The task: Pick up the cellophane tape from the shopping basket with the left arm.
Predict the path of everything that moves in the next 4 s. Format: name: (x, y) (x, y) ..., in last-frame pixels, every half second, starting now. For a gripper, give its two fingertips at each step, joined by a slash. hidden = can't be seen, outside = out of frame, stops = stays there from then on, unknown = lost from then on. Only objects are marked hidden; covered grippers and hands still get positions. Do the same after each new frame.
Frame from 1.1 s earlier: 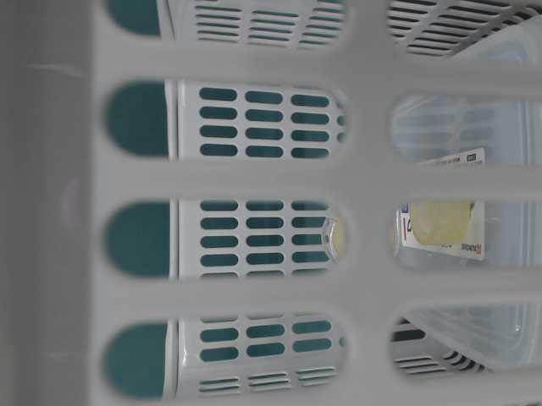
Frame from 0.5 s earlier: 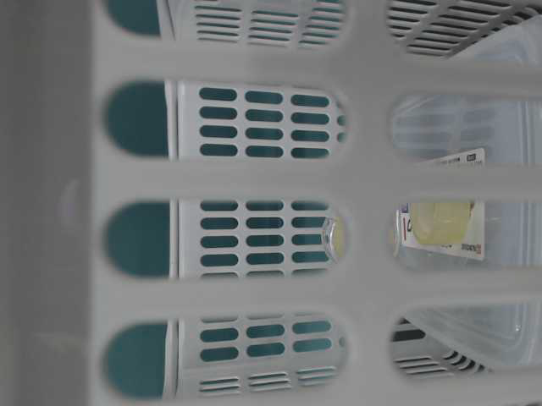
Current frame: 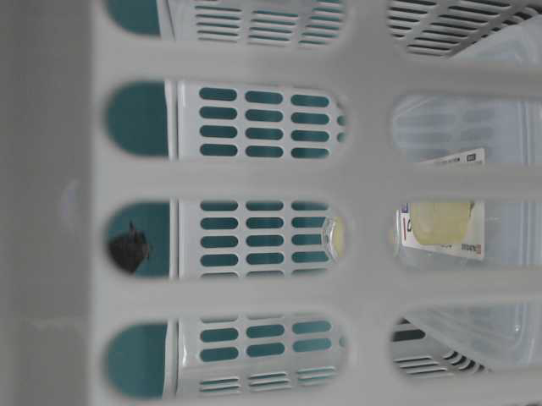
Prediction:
yellow cellophane tape roll: (440, 211) (440, 211) (440, 211) (441, 212) (408, 209) (251, 199) (152, 216) stops
black robot gripper: (147, 247)/(144, 244) (245, 220)/(242, 227) (383, 212)/(367, 198) (475, 215)/(454, 196) (440, 205)/(421, 199) (271, 197)/(259, 192) (165, 211)/(158, 203) stops

